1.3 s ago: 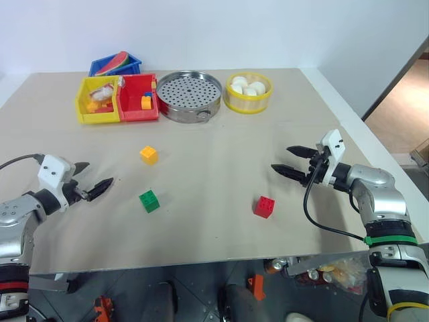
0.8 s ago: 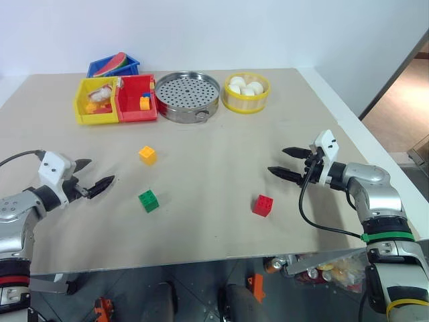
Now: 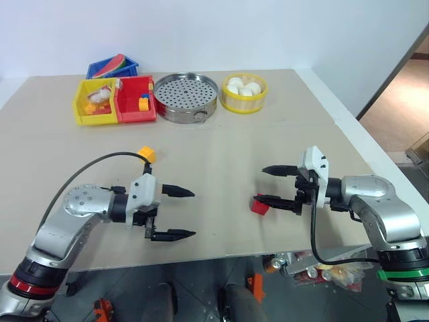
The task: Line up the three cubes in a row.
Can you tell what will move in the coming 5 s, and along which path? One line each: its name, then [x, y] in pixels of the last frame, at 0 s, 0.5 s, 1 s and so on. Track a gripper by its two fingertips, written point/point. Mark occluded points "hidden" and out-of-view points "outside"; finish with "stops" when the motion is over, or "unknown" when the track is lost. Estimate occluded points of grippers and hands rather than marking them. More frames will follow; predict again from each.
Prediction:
red toy cube: [262, 205] [262, 204] [256, 198] [238, 189] [234, 187] stops
green toy cube: hidden hidden hidden hidden hidden [149, 201] [149, 201] [148, 200] [157, 198] [185, 188] [200, 190]
left gripper: [195, 195]/[196, 233] [200, 193]/[203, 229] [198, 194]/[203, 229] [189, 193]/[196, 226] [183, 194]/[193, 226] [147, 174]/[167, 198] [141, 180]/[159, 202] [146, 191]/[160, 209] [160, 192]/[171, 205] [188, 184]/[197, 197] [203, 185]/[210, 199]
right gripper: [261, 170]/[253, 197] [260, 190]/[252, 212] [254, 193]/[248, 208] [236, 183]/[233, 199] [232, 180]/[230, 199] [234, 162]/[233, 189] [232, 149]/[230, 178] [232, 142]/[229, 172] [235, 141]/[231, 171] [237, 143]/[233, 173] [238, 145]/[234, 174]

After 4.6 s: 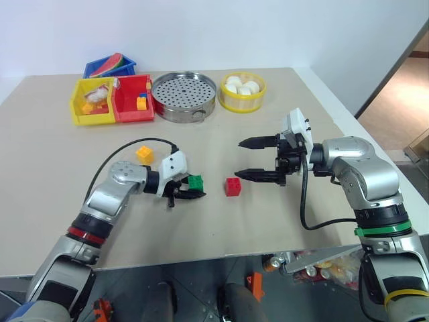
green toy cube: [195, 185] [202, 191] [206, 192] stops
yellow toy cube: [147, 155] [147, 155] [147, 155] [147, 155] [147, 155] [147, 155] [147, 154] [155, 164] [171, 191] [175, 197] [175, 197]
left gripper: [198, 180]/[206, 194] [204, 186]/[211, 201] [207, 187]/[215, 201] [181, 167]/[193, 182] [154, 148]/[171, 164] [135, 137]/[156, 152] [143, 149]/[159, 158] [153, 160]/[165, 170] [171, 185]/[180, 199] [176, 191]/[184, 206] [182, 183]/[185, 207]
right gripper: [238, 145]/[234, 174] [238, 146]/[234, 174] [239, 150]/[234, 178] [239, 149]/[235, 178] [240, 149]/[235, 177] [242, 148]/[237, 176] [246, 149]/[241, 178] [246, 149]/[242, 178] [246, 150]/[243, 179] [248, 153]/[244, 182] [248, 153]/[244, 181]

